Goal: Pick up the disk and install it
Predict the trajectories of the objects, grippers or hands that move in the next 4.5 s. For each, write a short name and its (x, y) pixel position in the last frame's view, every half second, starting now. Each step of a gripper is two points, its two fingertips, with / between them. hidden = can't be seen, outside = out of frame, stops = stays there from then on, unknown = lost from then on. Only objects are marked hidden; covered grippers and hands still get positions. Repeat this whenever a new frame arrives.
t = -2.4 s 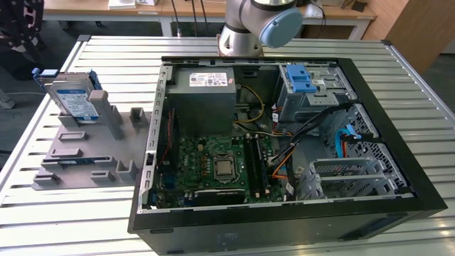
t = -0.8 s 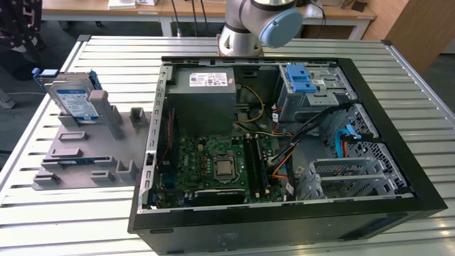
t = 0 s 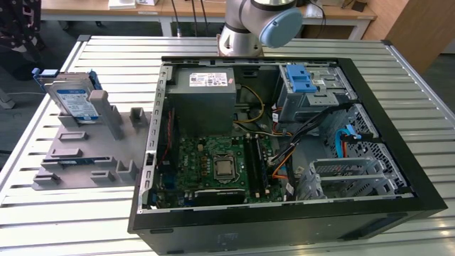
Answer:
gripper: (35, 62)/(35, 62) (36, 62)/(36, 62) (39, 61)/(39, 61) (40, 61)/(39, 61) (39, 61)/(39, 61) (40, 63)/(40, 63) (40, 63)/(40, 63) (41, 62)/(39, 64) (44, 59)/(37, 67) (46, 55)/(34, 69)

